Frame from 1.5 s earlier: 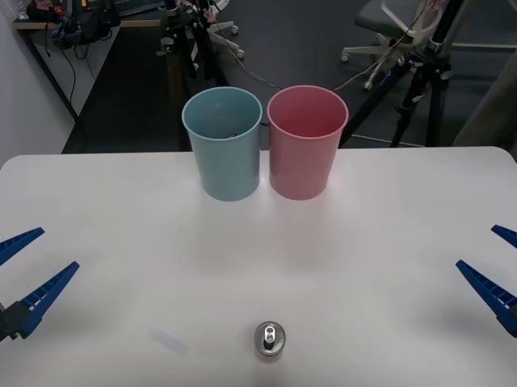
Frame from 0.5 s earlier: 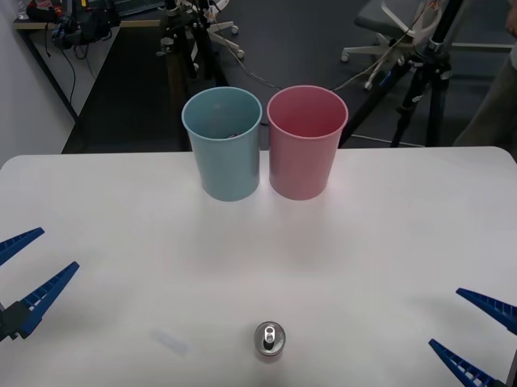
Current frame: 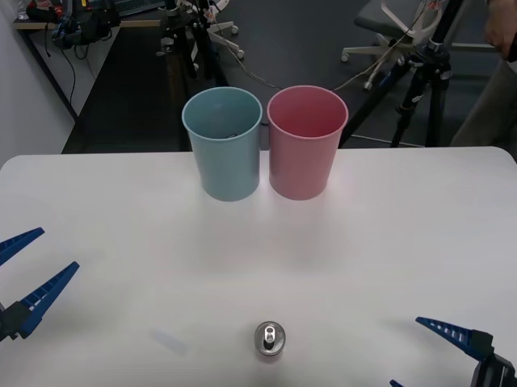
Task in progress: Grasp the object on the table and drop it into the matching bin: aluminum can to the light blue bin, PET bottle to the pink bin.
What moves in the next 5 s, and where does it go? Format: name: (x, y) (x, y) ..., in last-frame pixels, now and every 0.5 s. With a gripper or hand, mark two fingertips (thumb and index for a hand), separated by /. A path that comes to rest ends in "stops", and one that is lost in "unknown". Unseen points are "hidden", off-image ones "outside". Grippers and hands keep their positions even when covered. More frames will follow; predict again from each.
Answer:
red aluminum can: (270, 341) (270, 341) (270, 341) (270, 341) (270, 341) (270, 341) (270, 341) (268, 340) (271, 324) (277, 273) (271, 204)
hand on the left: (511, 42)/(505, 57) (498, 39)/(490, 57) (485, 36)/(476, 56) (475, 34)/(464, 55) (469, 30)/(456, 52) (463, 27)/(450, 49) (461, 25)/(448, 47) (461, 24)/(448, 46) (470, 13)/(452, 37) (473, 2)/(461, 18) outside
hand on the right: outside outside outside (503, 48)/(489, 52) (496, 45)/(481, 50) (490, 42)/(476, 47) (487, 40)/(474, 46) (488, 40)/(474, 46) (494, 34)/(481, 39) (503, 16)/(490, 20) (504, 2)/(492, 2)
robot's right gripper: (399, 381)/(422, 323) outside/(373, 334) outside/(333, 332) (285, 381)/(312, 326) (263, 374)/(291, 320) (244, 367)/(273, 314) (240, 359)/(266, 312) (251, 337)/(255, 330) (256, 318)/(259, 314) (263, 263)/(265, 260) (258, 191)/(261, 188)

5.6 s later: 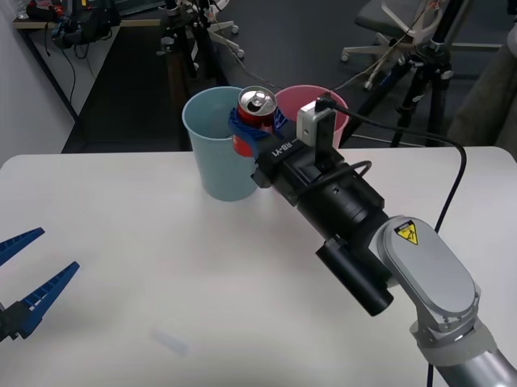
red aluminum can: (253, 123) (239, 87) (230, 72) (227, 74) (228, 94) (231, 138) (231, 143) stops
robot's right gripper: (240, 107)/(244, 105) (228, 63)/(232, 62) (222, 54)/(226, 53) (220, 56)/(224, 55) (205, 60)/(238, 52) (197, 62)/(247, 50) (199, 63)/(251, 50) (222, 114)/(272, 90) (280, 187)/(320, 151) (353, 249)/(384, 205) (422, 280)/(451, 231)

